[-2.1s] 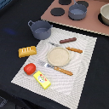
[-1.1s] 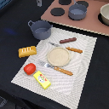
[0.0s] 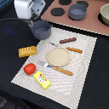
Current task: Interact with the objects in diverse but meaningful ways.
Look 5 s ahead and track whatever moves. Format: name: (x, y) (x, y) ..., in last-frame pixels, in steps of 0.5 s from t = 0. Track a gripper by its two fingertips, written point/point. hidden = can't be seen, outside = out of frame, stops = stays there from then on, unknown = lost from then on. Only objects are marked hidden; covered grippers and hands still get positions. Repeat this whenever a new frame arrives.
toy bread loaf: (27, 52) (27, 52) (27, 52) (27, 52) (27, 52) (28, 50) (30, 47) (37, 43) (44, 43) (52, 47) (57, 52)
gripper: (34, 19)/(36, 16) (29, 30)/(30, 27) (27, 37)/(29, 33) (28, 43)/(28, 39) (27, 49)/(26, 45) (27, 52)/(26, 48) (29, 49)/(28, 45) (36, 43)/(35, 39) (44, 42)/(43, 39) (51, 47)/(50, 43) (57, 52)/(57, 48)

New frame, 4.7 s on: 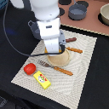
toy bread loaf: (55, 49) (59, 55) (59, 55) (59, 56) stops
brown toy sausage: (68, 40) (68, 40) (68, 40) (68, 40) (68, 40) (68, 40) (68, 40) (68, 40) (69, 40) (69, 39) (63, 38)
gripper: (54, 49)/(53, 45) (59, 54)/(59, 50) (58, 57)/(59, 53) (65, 52)/(65, 48) (75, 43)/(75, 39) (79, 37)/(77, 33) (77, 37)/(75, 33) (74, 39)/(71, 36) (73, 40)/(70, 37) (75, 38)/(71, 36) (69, 35)/(65, 33)

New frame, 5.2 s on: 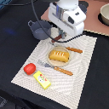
brown toy sausage: (59, 38) (49, 42) (38, 49) (38, 50) (37, 51) (37, 53) stops
gripper: (65, 36)/(61, 33) (54, 42)/(52, 38) (44, 49)/(42, 45) (40, 50)/(38, 46) (38, 50)/(37, 45) (32, 50)/(32, 45) (28, 56)/(27, 51) (26, 61)/(24, 56) (28, 63)/(26, 58) (27, 66)/(26, 62) (27, 68)/(26, 64)

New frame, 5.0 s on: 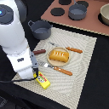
red toy tomato: hidden hidden hidden (38, 41) (46, 23) (48, 17) (45, 18) (43, 23) (41, 27) (40, 31) (40, 31)
gripper: (27, 68)/(26, 64) (27, 70)/(26, 65) (31, 62)/(29, 57) (39, 44)/(36, 41) (50, 25)/(45, 22) (52, 19)/(46, 17) (47, 20)/(42, 18) (42, 23)/(37, 22) (42, 22)/(37, 21) (44, 9)/(39, 9) (46, 3)/(40, 2)

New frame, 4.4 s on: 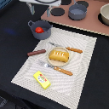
red toy tomato: (40, 31) (40, 31) (41, 30) (42, 30) (42, 30) (42, 30) (42, 30) hidden (41, 30) stops
gripper: (44, 12)/(39, 11) (45, 3)/(40, 2) (43, 10)/(39, 8) (37, 22)/(34, 19) (31, 29)/(32, 25) (28, 40)/(30, 35) (28, 51)/(32, 46) (30, 60)/(36, 57) (33, 66)/(39, 63) (37, 72)/(43, 71) (36, 79)/(42, 77)

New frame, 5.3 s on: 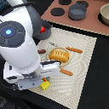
yellow butter box: (42, 81) (43, 81) (44, 82) (56, 66) (68, 51) (78, 39) (77, 39) (76, 38) stops
gripper: (35, 80)/(41, 79) (36, 81)/(42, 80) (40, 81)/(47, 80) (55, 64)/(62, 63) (70, 45)/(77, 43) (77, 37)/(82, 35) (78, 35)/(82, 33) (77, 36)/(80, 33) (78, 35)/(81, 32) (78, 31)/(81, 29) (70, 32)/(74, 30)

